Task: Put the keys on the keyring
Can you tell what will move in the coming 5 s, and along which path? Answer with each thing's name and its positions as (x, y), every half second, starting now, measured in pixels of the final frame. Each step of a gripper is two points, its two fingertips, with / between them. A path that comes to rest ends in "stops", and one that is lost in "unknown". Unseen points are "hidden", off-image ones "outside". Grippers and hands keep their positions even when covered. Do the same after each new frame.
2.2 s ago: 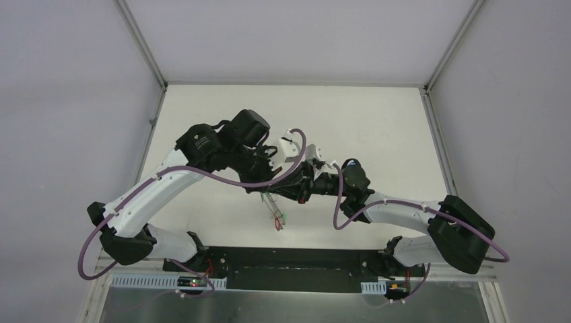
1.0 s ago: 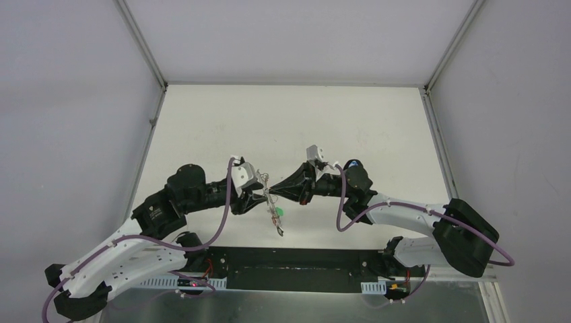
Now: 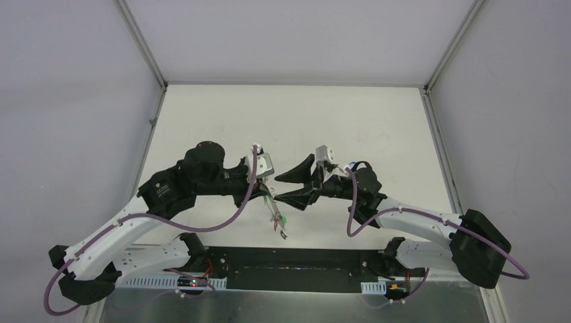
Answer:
large metal keyring with tagged keys: (273, 208) (270, 198) (268, 203) (267, 202) (266, 204) (266, 209) (267, 207) (270, 211) (278, 205) (283, 200) (294, 194)
robot's left gripper: (271, 191)/(271, 191) (269, 188)/(269, 189) (264, 194)/(264, 194) (265, 194)/(265, 194) (264, 195)/(264, 195) (259, 183)/(264, 196) (260, 189)/(264, 200) (267, 194)/(268, 194) (271, 194)/(271, 194) (285, 187)/(285, 187) (298, 180)/(298, 180)
robot's right gripper: (274, 195)/(274, 178) (272, 196)/(272, 186) (268, 194)/(268, 187) (264, 192)/(263, 189) (262, 192)/(262, 192) (263, 193)/(263, 193) (264, 193)/(264, 193) (265, 191)/(265, 191) (269, 193)/(271, 174) (291, 199)/(298, 174) (303, 200)/(313, 175)

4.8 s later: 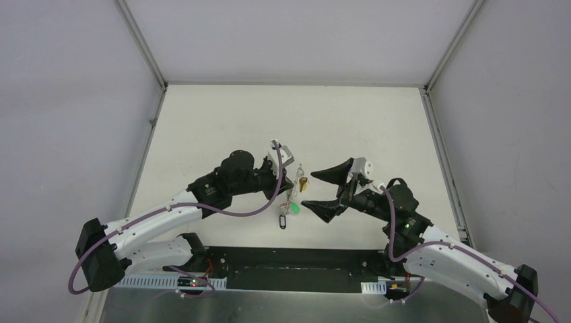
large metal keyring with tagged keys: (294, 194) (295, 194) (289, 194) (287, 204) stops
robot's left gripper: (295, 184)/(295, 184) (294, 182)/(294, 182) (281, 190)/(281, 190) (267, 198)/(275, 203) (253, 194)/(270, 198) (248, 204)/(268, 204) (256, 201)/(274, 196) (241, 196)/(256, 187) (236, 193)/(250, 185) (236, 194)/(251, 187) (249, 184)/(261, 181)
robot's right gripper: (301, 201)/(310, 174) (302, 194)/(317, 174) (303, 191)/(321, 179) (301, 190)/(321, 182) (304, 190)/(323, 189) (298, 202)/(316, 202) (291, 204)/(307, 203) (275, 204)/(281, 202) (267, 194)/(274, 191) (263, 190)/(272, 187) (279, 183)/(288, 183)

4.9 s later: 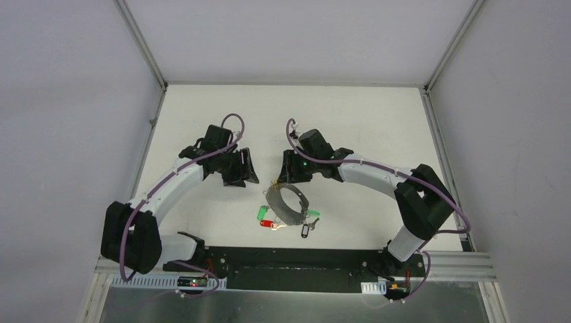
robot's left gripper: (248, 183)/(259, 180) (258, 185)/(271, 187) (240, 190)/(255, 186) (240, 193)/(256, 187) (241, 194)/(257, 188) (247, 202)/(259, 195) (251, 202)/(261, 195) (258, 200)/(262, 195) (259, 198)/(262, 194) stops
robot's right gripper: (278, 182)/(287, 181) (288, 191)/(297, 192) (265, 195)/(270, 193) (265, 196)/(271, 194) (263, 192)/(268, 190) (263, 186)/(268, 185) (260, 183)/(267, 182) (273, 187)/(273, 186) (267, 191)/(267, 191) stops

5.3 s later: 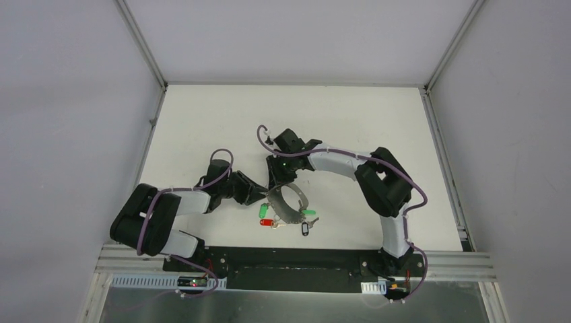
large metal keyring with tagged keys: (287, 203) (290, 203) (285, 193) (278, 173) (285, 184) (292, 197) (293, 201) (291, 202) (291, 204) (296, 208) (302, 210)
robot's left gripper: (264, 194)/(267, 189) (268, 190)/(269, 189) (266, 176)/(266, 176) (278, 160)/(278, 160) (289, 169)/(289, 169) (291, 178)/(291, 178) (291, 184)/(291, 184) (293, 184)/(293, 184) (293, 180)/(294, 186) (285, 174)/(288, 189) (290, 185)/(289, 200)
robot's right gripper: (270, 188)/(275, 187) (277, 182)/(282, 180) (285, 179)/(295, 177) (301, 159)/(313, 151) (302, 168)/(311, 152) (297, 182)/(300, 167) (294, 183)/(294, 174) (291, 186)/(291, 182) (290, 186)/(290, 186) (301, 195)/(301, 195) (306, 202)/(306, 202)

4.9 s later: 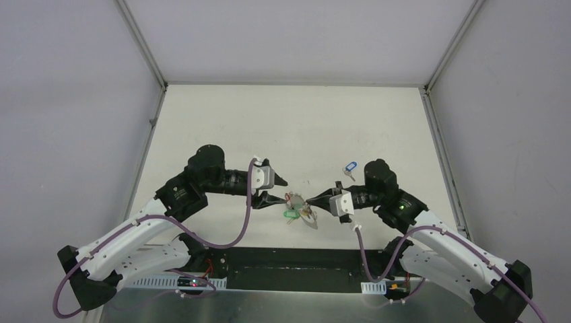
large metal keyring with tagged keys: (302, 210) (302, 206) (300, 196) (300, 198) (298, 208) (299, 206) (300, 200) (302, 196) (301, 198) (297, 203) (291, 210)
robot's left gripper: (289, 185)/(289, 200) (295, 186)/(294, 200) (294, 178)/(296, 189) (292, 175)/(295, 185) (292, 179)/(293, 186) (296, 184)/(297, 192) (292, 177)/(297, 184) (298, 185)/(302, 185) (302, 181)/(305, 181) (303, 183)/(303, 183) (294, 182)/(294, 183)
robot's right gripper: (306, 202)/(306, 202) (308, 198)/(308, 198) (306, 176)/(306, 176) (302, 182)/(302, 182) (301, 193)/(301, 193) (302, 188)/(302, 188) (305, 182)/(305, 182) (306, 181)/(306, 181) (306, 181)/(306, 181) (306, 180)/(306, 180) (303, 184)/(314, 168)

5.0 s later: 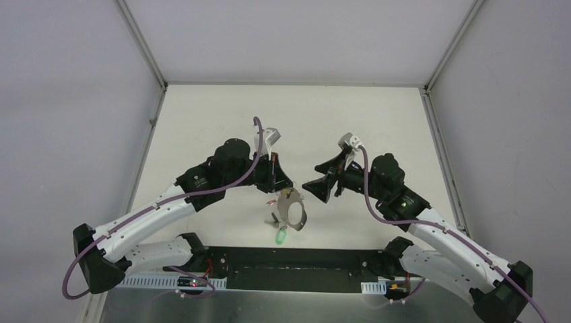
large metal keyring with tagged keys: (291, 210) (297, 207) (296, 208) (304, 202) (302, 206) (300, 210) (301, 213) (302, 216) (303, 218) (304, 211) (306, 207)
robot's left gripper: (294, 182)/(294, 183) (295, 187)/(295, 187) (298, 187)/(298, 187) (300, 183)/(300, 183) (300, 183)/(300, 183) (293, 181)/(294, 189) (296, 185)/(298, 196) (307, 195)/(308, 202) (309, 199)/(309, 199) (306, 193)/(306, 193) (304, 193)/(304, 194)
robot's right gripper: (303, 184)/(314, 168) (302, 193)/(307, 176) (301, 188)/(302, 178) (301, 185)/(301, 178) (301, 182)/(301, 182) (302, 190)/(302, 190) (307, 194)/(307, 194) (308, 197)/(308, 197) (308, 199)/(309, 194) (310, 203)/(316, 176) (310, 193)/(313, 178)

